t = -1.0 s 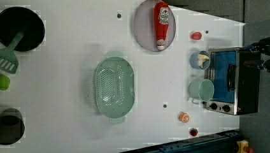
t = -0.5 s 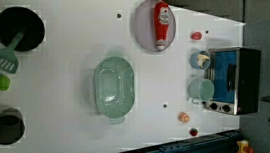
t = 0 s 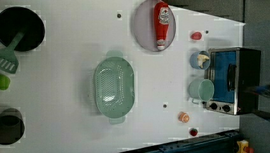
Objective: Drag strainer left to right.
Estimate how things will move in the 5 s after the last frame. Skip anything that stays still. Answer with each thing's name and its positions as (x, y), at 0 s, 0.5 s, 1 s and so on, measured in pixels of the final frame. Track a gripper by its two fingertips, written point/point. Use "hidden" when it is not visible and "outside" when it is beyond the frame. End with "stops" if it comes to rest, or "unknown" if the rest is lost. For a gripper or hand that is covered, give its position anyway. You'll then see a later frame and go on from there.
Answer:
green oval strainer: (115, 87) (115, 87) (115, 87) (115, 87) (115, 87) (116, 87) (120, 87) (130, 87) (140, 84) (152, 81) (164, 80)
black robot gripper: (242, 90)/(251, 111) (159, 88)/(172, 110) (119, 85)/(127, 109) (114, 79)/(119, 101) (115, 76)/(119, 98) (116, 73)/(119, 94) (120, 72)/(123, 92) (130, 74)/(133, 94) (142, 71)/(144, 90) (155, 68)/(157, 86) (166, 68)/(168, 86)

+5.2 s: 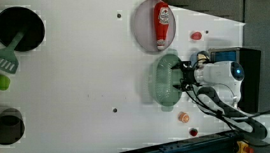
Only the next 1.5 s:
green oval strainer: (168, 80) (173, 81) (179, 82) (183, 83)
black robot gripper: (170, 68)/(173, 86) (175, 70)/(177, 87) (179, 72)/(182, 88) (182, 73)/(186, 90)

